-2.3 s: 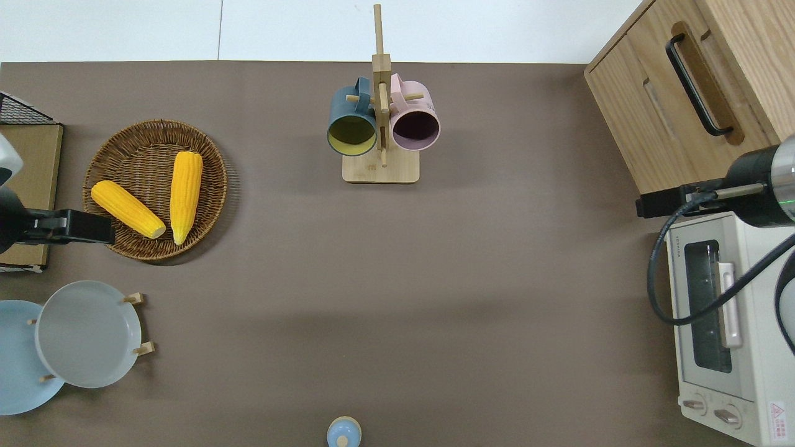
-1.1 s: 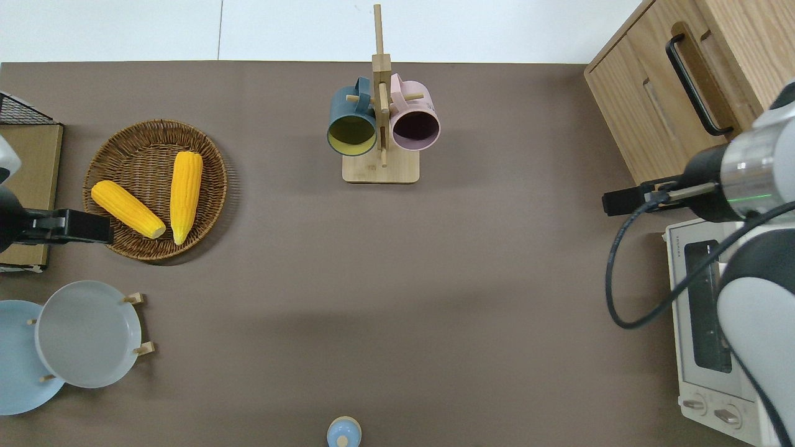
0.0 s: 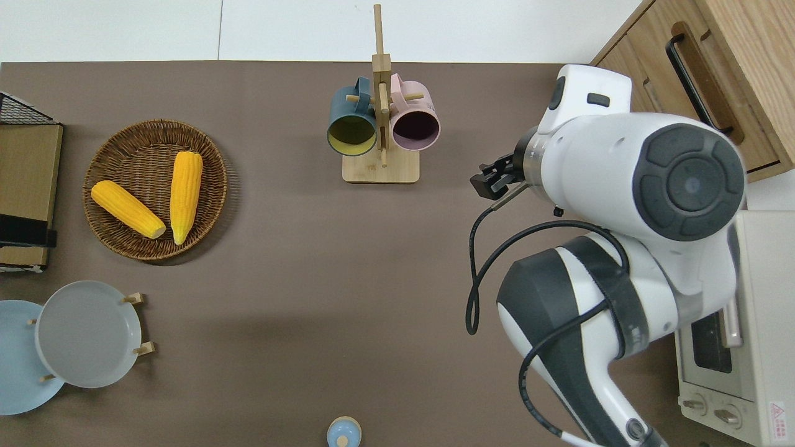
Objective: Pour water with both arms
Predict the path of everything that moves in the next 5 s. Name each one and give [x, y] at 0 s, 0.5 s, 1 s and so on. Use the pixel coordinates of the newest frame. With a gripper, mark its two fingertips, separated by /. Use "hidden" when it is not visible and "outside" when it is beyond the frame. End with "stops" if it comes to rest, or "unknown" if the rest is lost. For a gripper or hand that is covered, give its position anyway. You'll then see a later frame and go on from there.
right gripper: [472, 180]/[482, 194] [452, 172]/[462, 185] [434, 162]/[444, 174] [424, 144]/[436, 153] [418, 139]/[430, 146] [416, 137]/[428, 144] [415, 138]/[426, 144] [424, 138]/[431, 143] [424, 138]/[432, 142] [425, 137]/[433, 141] [432, 133]/[440, 137]

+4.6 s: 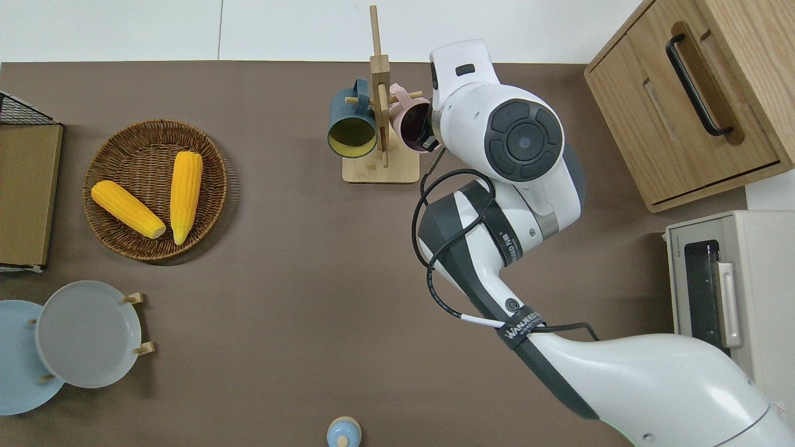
pink mug: [416, 122] [424, 117] [435, 111] [455, 101] [491, 105] [527, 139] [550, 179] [497, 221] [428, 266] [383, 281] [317, 295]
white bottle with shiny base: hidden hidden hidden hidden hidden hidden hidden [2, 201] [13, 203] [51, 219] [86, 227]
left gripper: outside outside outside outside outside outside outside outside [35, 216]/[35, 195] [88, 237]/[80, 215] [133, 248]/[118, 225]
right gripper: [426, 137]/[434, 140] [434, 132]/[441, 136] [445, 126]/[452, 130] [465, 119]/[472, 123] [502, 119]/[509, 125] [540, 147]/[547, 154] [565, 178]/[574, 184] [511, 213]/[520, 221] [428, 255]/[436, 265] [379, 271]/[386, 280] [306, 287]/[313, 294]

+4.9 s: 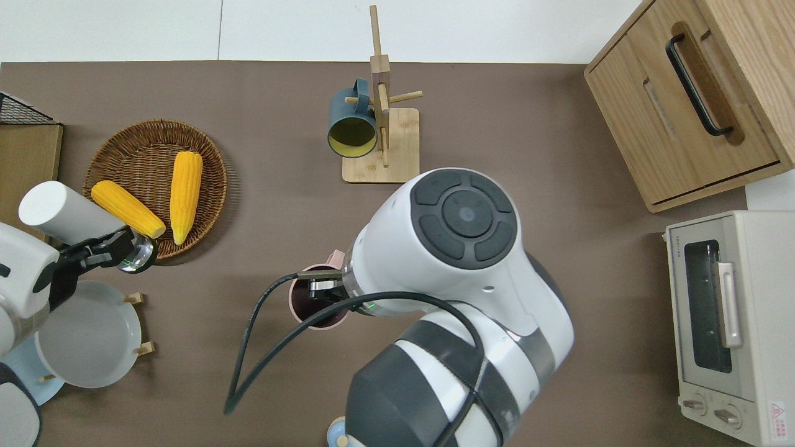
pink mug: [322, 294] [285, 302] [263, 305] [266, 302] [272, 299] [279, 292] [278, 288] stops
white bottle with shiny base: [84, 226] [93, 230] [105, 236] [115, 240] [117, 239] [119, 241] [121, 242] [124, 243] [140, 252] [169, 276] [193, 303]
left gripper: [132, 247]/[117, 225] [139, 251]/[123, 229] [149, 257]/[130, 236] [157, 260]/[135, 240] [159, 259]/[136, 239] [161, 260]/[139, 240] [163, 261]/[140, 241] [166, 261]/[143, 241] [181, 271]/[155, 251] [209, 298]/[178, 279] [232, 327]/[195, 308]
right gripper: [311, 286]/[318, 293] [275, 293]/[282, 300] [252, 296]/[260, 303] [254, 295]/[261, 300] [259, 293]/[266, 299] [265, 288]/[271, 295] [265, 283]/[272, 295] [265, 277]/[274, 292] [308, 263]/[315, 279] [414, 231]/[420, 248] [517, 216]/[523, 233]

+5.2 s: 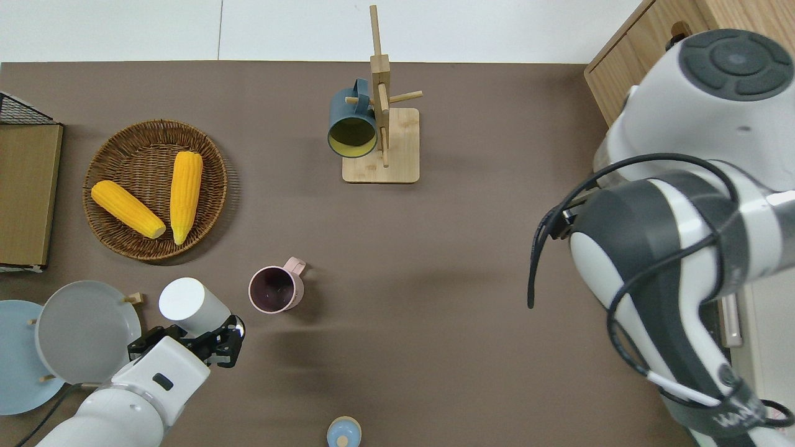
white bottle with shiny base: [200, 313] [216, 330] [232, 339] [243, 342] [251, 344] [255, 345] [258, 340] stops
left gripper: [238, 338]/[199, 319] [252, 351]/[209, 337] [263, 363]/[219, 349] [272, 366]/[228, 352] [279, 367]/[236, 353] [283, 362]/[241, 350] [287, 352]/[244, 343] [289, 346]/[246, 339] [286, 344]/[243, 337] stops
right gripper: [550, 219]/[556, 236] [664, 228]/[667, 243] [706, 228]/[708, 241] [702, 214]/[704, 226] [681, 209]/[684, 222] [638, 218]/[642, 232] stops

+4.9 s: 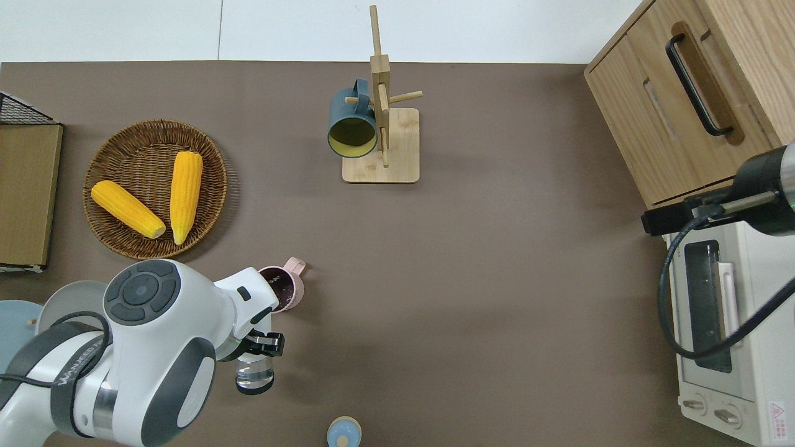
white bottle with shiny base: [257, 337] [257, 337] [257, 338] [257, 335] [256, 332] [253, 328] [228, 317] [173, 287] [95, 223] [17, 175] hidden
left gripper: [282, 343]/[240, 335] [282, 343]/[240, 335] [282, 344]/[240, 337] [283, 341]/[241, 334] [283, 339]/[241, 330] [284, 347]/[242, 334] [259, 334]/[221, 320] [208, 305]/[176, 286] [139, 244]/[117, 223] outside outside

